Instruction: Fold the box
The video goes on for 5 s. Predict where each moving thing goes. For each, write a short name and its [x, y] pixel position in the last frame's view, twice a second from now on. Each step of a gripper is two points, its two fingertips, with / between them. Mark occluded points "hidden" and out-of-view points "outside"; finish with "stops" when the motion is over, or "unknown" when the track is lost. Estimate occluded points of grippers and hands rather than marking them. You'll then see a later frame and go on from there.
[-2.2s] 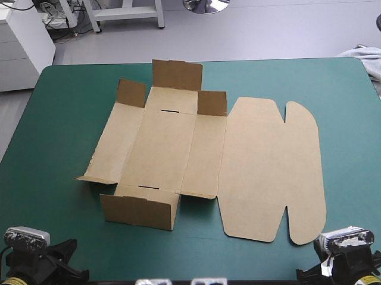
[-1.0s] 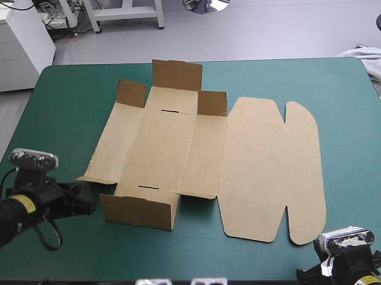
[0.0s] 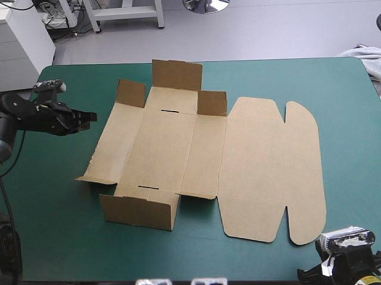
brown cardboard box: [210, 156] [210, 156] [210, 156] [210, 156] [210, 156] [210, 156] [210, 156] [210, 155] [202, 164] [195, 176] [207, 186]
left gripper: [88, 123]/[88, 126] [76, 142]/[76, 145] [84, 144]/[78, 150] [92, 147]/[81, 154] [100, 148]/[85, 156] [108, 145]/[96, 153] [124, 144]/[103, 155] [123, 148]/[117, 151] [122, 130]/[119, 129] [137, 110]/[136, 108] [170, 108]/[170, 105]

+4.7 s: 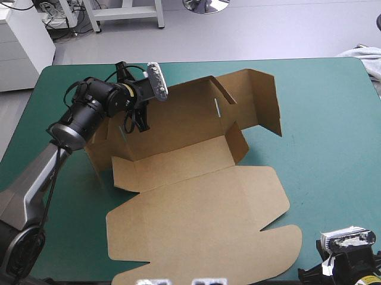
brown cardboard box: [193, 180] [215, 189] [219, 187] [220, 187] [219, 187] [221, 188] [218, 189] [215, 189] [214, 189] stops
left gripper: [146, 104]/[145, 101] [183, 110]/[183, 107] [193, 114]/[193, 109] [195, 116]/[195, 111] [196, 117]/[196, 111] [199, 118]/[199, 112] stops
right gripper: [317, 242]/[320, 240] [317, 242]/[320, 240] [320, 233]/[323, 230] [324, 189]/[327, 186] [319, 115]/[320, 111] [302, 89]/[303, 86] [293, 108]/[294, 104] [285, 126]/[285, 123] [280, 142]/[280, 139] [274, 158]/[274, 155] [259, 156]/[259, 153]

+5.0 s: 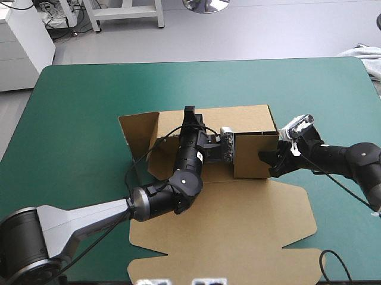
brown cardboard box: [213, 187] [217, 187] [217, 187] [217, 187] [229, 187] [236, 186] [235, 187] [231, 181] [217, 182] [216, 184] [215, 186]
left gripper: [198, 120]/[198, 115] [201, 120]/[201, 115] [202, 122]/[202, 114] [202, 136]/[202, 107] [216, 149]/[219, 117] [236, 168]/[240, 137] [212, 123]/[228, 105] [128, 42]/[133, 44] [57, 62]/[61, 63] [55, 80]/[59, 81] [53, 98]/[56, 99]
right gripper: [259, 156]/[259, 153] [265, 139]/[266, 135] [266, 138]/[267, 135] [266, 138]/[267, 135] [269, 134]/[271, 131] [275, 130]/[278, 127] [275, 131]/[277, 128] [274, 123]/[277, 119] [272, 113]/[275, 110] [266, 114]/[273, 111] [260, 115]/[272, 112]

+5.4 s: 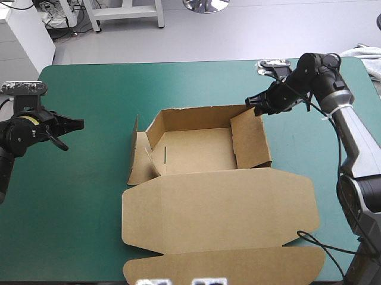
brown cardboard box: [214, 188] [214, 188] [214, 188] [214, 187] [213, 183] [209, 173] [206, 163] [200, 155] [191, 159] stops
left gripper: [51, 112]/[55, 113] [53, 114]/[56, 114] [54, 115]/[57, 116] [55, 116]/[59, 117] [61, 115]/[64, 116] [79, 111]/[81, 113] [97, 106]/[97, 109] [100, 104]/[100, 108] [101, 106]/[101, 109] [123, 115]/[123, 119] [128, 118]/[129, 123]
right gripper: [256, 115]/[270, 113] [256, 119]/[270, 118] [255, 124]/[269, 123] [254, 129]/[266, 128] [252, 131]/[259, 129] [253, 116]/[259, 114] [255, 101]/[259, 99] [250, 92]/[254, 90] [231, 88]/[235, 87] [227, 90]/[231, 88] [224, 93]/[228, 92]

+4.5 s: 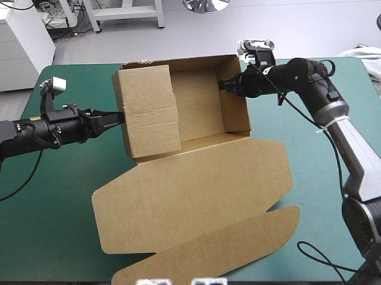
brown cardboard box: [192, 159] [190, 160] [180, 169] [186, 178] [188, 181] [190, 184] [192, 187] stops
left gripper: [124, 115]/[124, 120] [128, 118]/[129, 123] [122, 125]/[122, 129] [127, 135]/[120, 137] [133, 132]/[126, 134] [141, 133]/[134, 134] [148, 141]/[142, 140] [151, 141]/[144, 141] [159, 144]/[145, 143] [166, 142]/[140, 138] [162, 116]/[137, 113]
right gripper: [227, 90]/[231, 88] [224, 94]/[228, 92] [220, 103]/[224, 101] [226, 112]/[230, 111] [234, 119]/[238, 118] [239, 127]/[244, 127] [241, 137]/[246, 136] [239, 140]/[247, 139] [237, 146]/[251, 144] [240, 145]/[255, 142] [238, 113]/[254, 111]

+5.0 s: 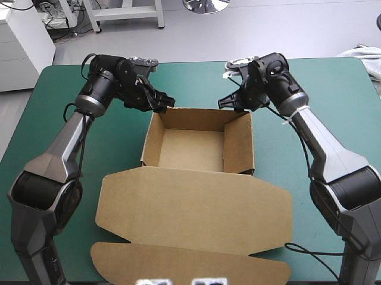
brown cardboard box: [194, 186] [194, 186] [194, 186] [196, 188] [205, 182] [241, 153] [299, 140] [318, 158] [337, 175] [341, 175] [343, 175]
left gripper: [164, 113]/[138, 110] [130, 149]/[116, 148] [97, 184]/[94, 185] [75, 212]/[79, 214] [74, 220]/[78, 222] stops
right gripper: [238, 112]/[254, 110] [239, 121]/[255, 120] [239, 130]/[255, 129] [241, 140]/[254, 139] [251, 137]/[256, 136] [292, 103]/[297, 103] [355, 90]/[360, 90] outside outside outside outside

